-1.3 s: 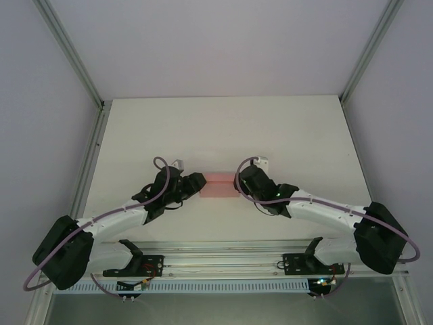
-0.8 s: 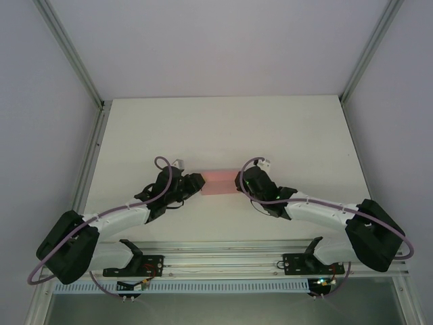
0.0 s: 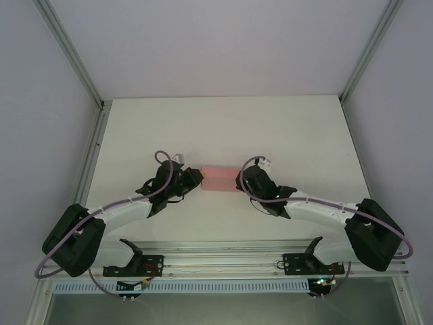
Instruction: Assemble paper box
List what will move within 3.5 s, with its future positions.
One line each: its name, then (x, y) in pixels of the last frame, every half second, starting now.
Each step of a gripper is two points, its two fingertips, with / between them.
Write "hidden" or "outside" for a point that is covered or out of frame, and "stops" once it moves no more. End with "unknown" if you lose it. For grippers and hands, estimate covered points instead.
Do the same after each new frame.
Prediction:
pink paper box: (221, 179) (220, 178) (220, 177) (222, 174) (224, 171) (230, 171) stops
robot's left gripper: (201, 175)/(202, 174) (195, 175)/(206, 171) (157, 151)/(181, 144) (129, 179)/(153, 168) (125, 179)/(149, 167) (123, 181)/(147, 169) (129, 177)/(153, 167) (120, 175)/(144, 168)
robot's right gripper: (240, 176)/(243, 177) (239, 170)/(248, 172) (220, 168)/(238, 154) (212, 181)/(213, 158) (224, 172)/(224, 163) (224, 174)/(224, 157) (226, 174)/(237, 149) (280, 166)/(304, 165)

